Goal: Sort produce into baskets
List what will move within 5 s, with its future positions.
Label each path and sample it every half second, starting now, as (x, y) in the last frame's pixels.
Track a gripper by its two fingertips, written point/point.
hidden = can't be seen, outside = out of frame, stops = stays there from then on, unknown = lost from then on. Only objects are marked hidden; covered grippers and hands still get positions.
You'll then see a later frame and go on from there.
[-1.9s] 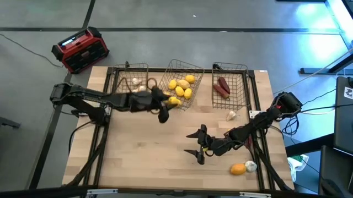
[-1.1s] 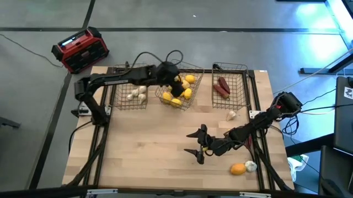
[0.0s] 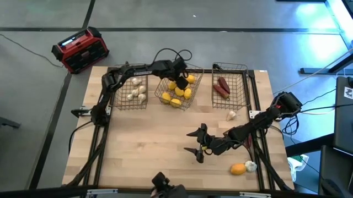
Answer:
yellow lemon: hidden hidden hidden (231, 131) (231, 131) (231, 131) (231, 131) (229, 131) (223, 131) (216, 132) (206, 121)
robot's left gripper: (176, 76)/(181, 81) (175, 73)/(181, 78) (176, 70)/(182, 76) (177, 88)/(181, 98) (175, 128)/(175, 139) stops
robot's right gripper: (184, 148)/(187, 136) (184, 148)/(187, 136) (184, 148)/(187, 136) (190, 145)/(193, 132) (216, 138)/(219, 127) (231, 136)/(239, 129) (230, 139)/(238, 132) (227, 139)/(235, 134) (228, 139)/(234, 134) (218, 139)/(222, 135) (200, 126)/(202, 120)

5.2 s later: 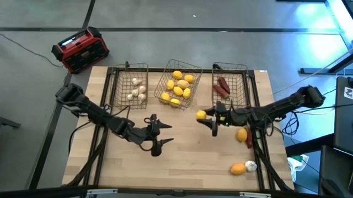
yellow lemon: (201, 115) (189, 100) (177, 83) (176, 82) stops
robot's right gripper: (198, 120)/(199, 113) (185, 104)/(188, 98) (175, 87)/(179, 81) (175, 85)/(179, 81) (173, 82)/(178, 77) (174, 84)/(180, 77) (184, 94)/(188, 84) (214, 131)/(214, 118) (233, 161)/(232, 147) (239, 172)/(237, 159) (243, 176)/(241, 164)

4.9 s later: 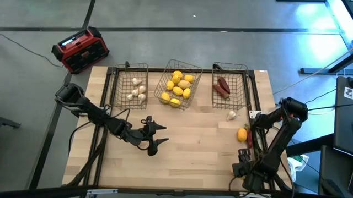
orange mango: hidden hidden hidden hidden hidden (184, 100) hidden (180, 92) stops
robot's right gripper: (242, 176)/(240, 163) (239, 175)/(237, 163) (235, 172)/(235, 164) (215, 163)/(214, 155) (195, 133)/(195, 124) (181, 99)/(184, 91) (179, 84)/(182, 78) (178, 93)/(181, 87) (180, 98)/(182, 91) (180, 99)/(183, 90) (182, 95)/(186, 86)

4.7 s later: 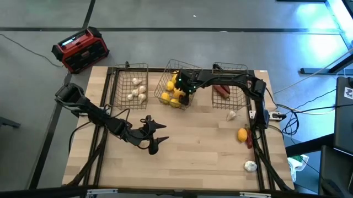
yellow-orange mango: (242, 134) (242, 134) (242, 134) hidden hidden hidden hidden hidden hidden hidden (193, 115)
robot's right gripper: (180, 99)/(184, 90) (186, 95)/(189, 85) (207, 115)/(209, 103) (223, 131)/(226, 119) (233, 140)/(241, 131) (240, 138)/(249, 133) (235, 140)/(244, 134) (232, 140)/(240, 135) (223, 144)/(227, 139) (201, 142)/(202, 136) (190, 119)/(193, 113)

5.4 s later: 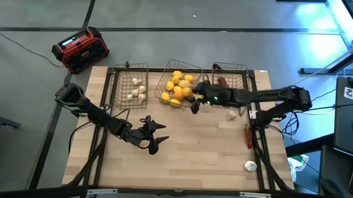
yellow-orange mango: (187, 93) (175, 83) (173, 84) (173, 87) (173, 89) (172, 89) stops
robot's right gripper: (185, 97)/(189, 92) (173, 86)/(177, 81) (173, 88)/(177, 84) (174, 86)/(178, 82) (174, 89)/(179, 84) (174, 89)/(178, 84) (173, 90)/(179, 83) (175, 90)/(179, 80) (195, 128)/(195, 116) (214, 155)/(214, 142) (238, 163)/(239, 151)

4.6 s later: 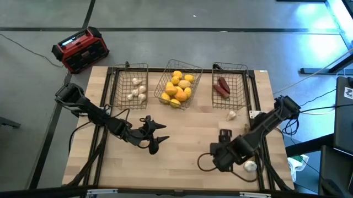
large white garlic bulb: (250, 166) hidden hidden hidden hidden hidden (250, 166) (250, 166) (247, 168) (242, 171) (205, 148)
robot's right gripper: (218, 156)/(218, 144) (244, 165)/(245, 153) (246, 169)/(247, 157) (242, 170)/(243, 158) (251, 163)/(251, 151) (249, 167)/(251, 156) (252, 169)/(254, 159) (252, 170)/(252, 164) (253, 169)/(253, 165) (246, 169)/(246, 169) (211, 149)/(211, 149)

